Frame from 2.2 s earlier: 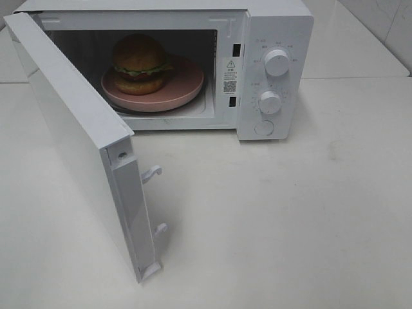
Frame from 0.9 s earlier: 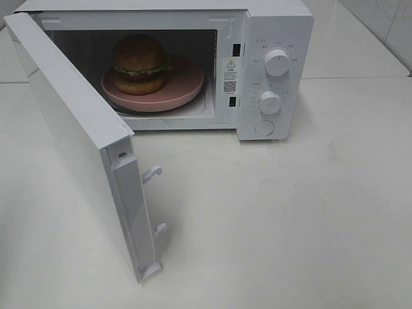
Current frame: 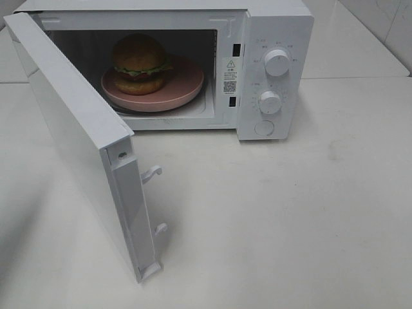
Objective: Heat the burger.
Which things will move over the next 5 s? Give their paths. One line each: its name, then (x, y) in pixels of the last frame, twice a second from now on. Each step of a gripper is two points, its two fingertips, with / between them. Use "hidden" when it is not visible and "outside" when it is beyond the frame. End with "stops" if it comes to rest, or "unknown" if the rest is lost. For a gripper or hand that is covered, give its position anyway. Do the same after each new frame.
white microwave door: (85, 140) (85, 140) (98, 130) (128, 106) (137, 88) (136, 83) (136, 79) stops
left gripper: outside outside (45, 89)/(49, 96) (91, 68)/(96, 74) (130, 51)/(135, 56) (158, 51)/(163, 55) (185, 50)/(192, 53) (167, 76)/(174, 79) (168, 149)/(174, 154) (97, 159)/(102, 162) outside

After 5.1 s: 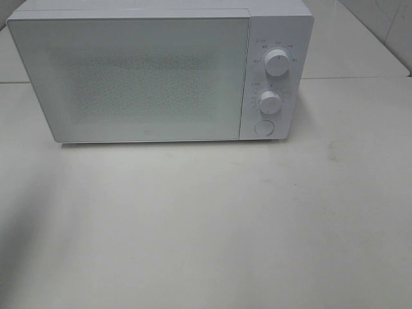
right gripper: outside outside outside outside outside outside outside outside (380, 66)/(383, 55) (358, 64)/(361, 53) (350, 93)/(354, 84)

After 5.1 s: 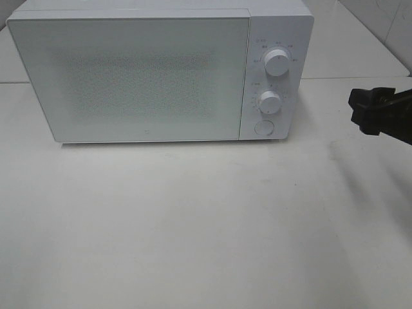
right gripper: (350, 101)/(354, 92) (303, 121)/(308, 115) (280, 124)/(286, 120) (257, 112)/(276, 110) (250, 108)/(283, 106) (254, 106)/(282, 104) (257, 103)/(281, 103) (258, 100)/(280, 105) (262, 95)/(278, 110) (267, 92)/(272, 113) (270, 91)/(269, 113)

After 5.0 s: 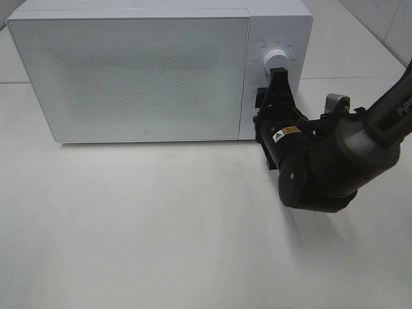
right gripper: (270, 91)/(269, 113) (270, 91)/(269, 113) (266, 91)/(273, 119) (257, 97)/(281, 122) (264, 114)/(287, 132) (278, 138)/(293, 146) (292, 161)/(298, 159) (345, 183)/(348, 177) (398, 198)/(400, 191) outside outside

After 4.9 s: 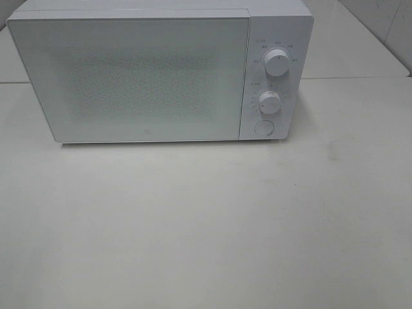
right gripper: outside outside outside outside (404, 68)/(407, 57) (378, 68)/(380, 57) (344, 77)/(348, 67) (303, 93)/(307, 86) (271, 114)/(276, 109) (257, 134)/(263, 132) (264, 129)/(268, 131)

